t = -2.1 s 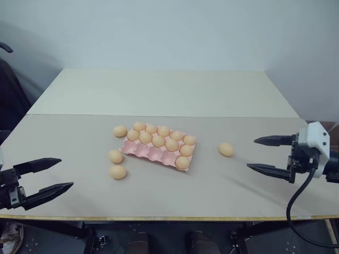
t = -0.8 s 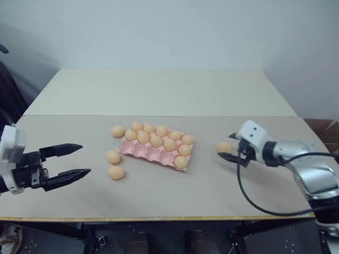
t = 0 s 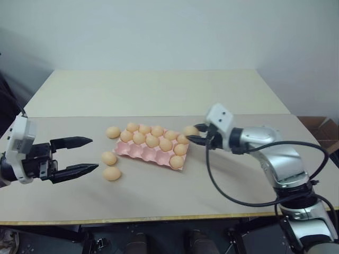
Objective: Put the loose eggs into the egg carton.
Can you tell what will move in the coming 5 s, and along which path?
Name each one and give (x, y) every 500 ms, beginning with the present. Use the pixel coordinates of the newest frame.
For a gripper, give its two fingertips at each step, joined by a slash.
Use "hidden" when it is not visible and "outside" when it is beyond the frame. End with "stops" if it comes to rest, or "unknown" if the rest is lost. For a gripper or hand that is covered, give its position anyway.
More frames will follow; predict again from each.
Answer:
beige egg: (191, 132) (164, 152) (162, 157) stops
beige egg: (112, 174) (111, 174) (111, 174) (111, 174) (112, 173) (115, 170) (125, 156) (140, 149) (149, 153) stops
left gripper: (93, 140)/(99, 165) (92, 141)/(99, 165) (74, 144)/(83, 165) (85, 152)/(91, 174) (102, 159)/(106, 182) (118, 162)/(120, 184) (126, 149)/(131, 163) (139, 138)/(145, 153) (143, 129)/(150, 149) (127, 134)/(136, 153) (111, 140)/(122, 157)
right gripper: (193, 126)/(186, 137) (167, 142)/(159, 157) (208, 130)/(199, 151) (222, 140)/(217, 165) (227, 144)/(223, 170) (230, 146)/(228, 173) (230, 141)/(227, 168) (230, 140)/(226, 166) (229, 139)/(224, 166) (230, 139)/(226, 166) (231, 139)/(227, 166)

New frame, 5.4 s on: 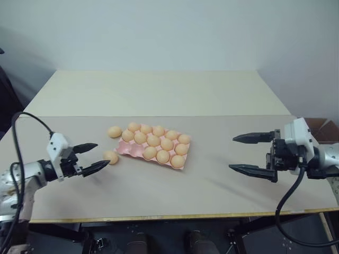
beige egg: (111, 158) (112, 151) (113, 143) (131, 146) (133, 149) stops
beige egg: (114, 132) (115, 132) (117, 131) hidden (112, 133) (113, 132) (116, 131) (115, 132) (114, 132) (108, 131) (121, 139)
left gripper: (99, 144)/(111, 160) (108, 139)/(118, 154) (115, 134)/(122, 147) (134, 135)/(140, 150) (122, 128)/(131, 146) (84, 145)/(97, 163) (77, 143)/(93, 160) (99, 117)/(115, 128) (110, 124)/(122, 134) (104, 125)/(114, 130) (119, 132)/(127, 141)
right gripper: (232, 139)/(228, 166) (232, 138)/(227, 165) (232, 137)/(227, 164) (232, 138)/(226, 165) (231, 137)/(225, 165) (231, 137)/(226, 163) (229, 135)/(225, 161) (225, 137)/(220, 162) stops

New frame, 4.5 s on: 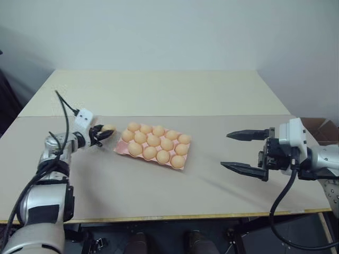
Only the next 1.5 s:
beige egg: (108, 131) (121, 139) (122, 144) (119, 144)
left gripper: (104, 125)/(114, 130) (119, 132)/(127, 141) (116, 130)/(126, 146) (82, 143)/(92, 161)

